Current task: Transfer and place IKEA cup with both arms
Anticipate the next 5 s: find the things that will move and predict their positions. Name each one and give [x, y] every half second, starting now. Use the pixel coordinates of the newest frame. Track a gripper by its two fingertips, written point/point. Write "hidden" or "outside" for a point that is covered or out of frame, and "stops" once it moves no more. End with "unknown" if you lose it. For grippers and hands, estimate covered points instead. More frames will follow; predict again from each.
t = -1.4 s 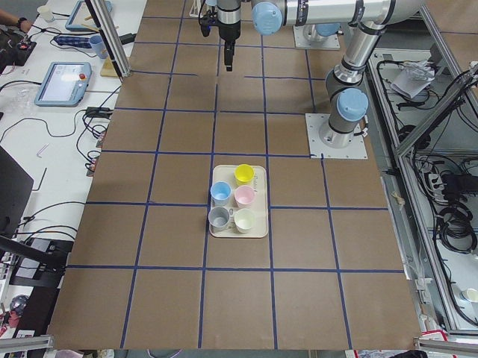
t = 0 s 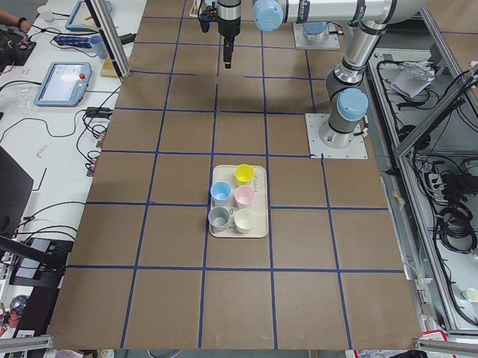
robot's left gripper: [228, 68]/[229, 54] [230, 68]/[231, 53] [229, 68]/[231, 54] [230, 68]/[232, 53] [230, 69]/[231, 54] [229, 70]/[231, 55] [229, 70]/[231, 56] [228, 71]/[229, 57] [221, 67]/[220, 48] [217, 41]/[214, 17] [218, 10]/outside

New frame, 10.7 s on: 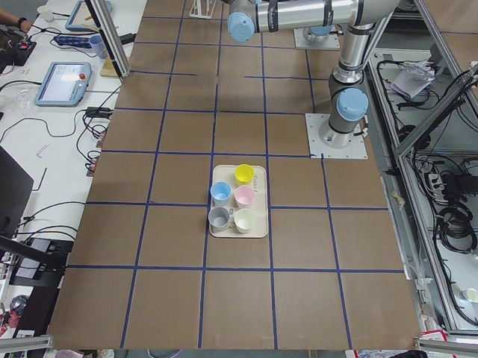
light blue cup: hidden hidden hidden hidden hidden hidden [213, 112] [215, 145] [216, 165] [218, 169] [220, 172]
robot's left gripper: outside outside outside outside outside [197, 46]/[197, 45] [213, 102]/[213, 101] [221, 143]/[221, 142] [221, 160]/[221, 159] [222, 167]/[222, 166] [223, 170]/[224, 169]

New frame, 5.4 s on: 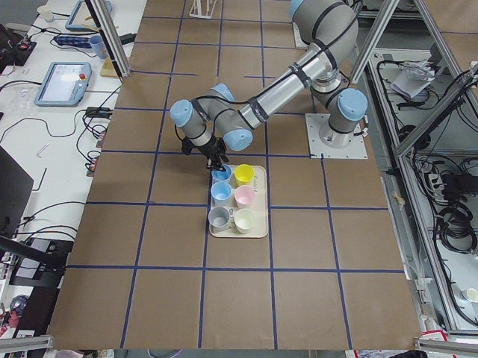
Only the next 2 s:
robot's left gripper: [225, 171]/[227, 164] [217, 158]/[220, 141] [199, 109]/[202, 91] [208, 71]/[210, 56] [226, 64]/[229, 50]

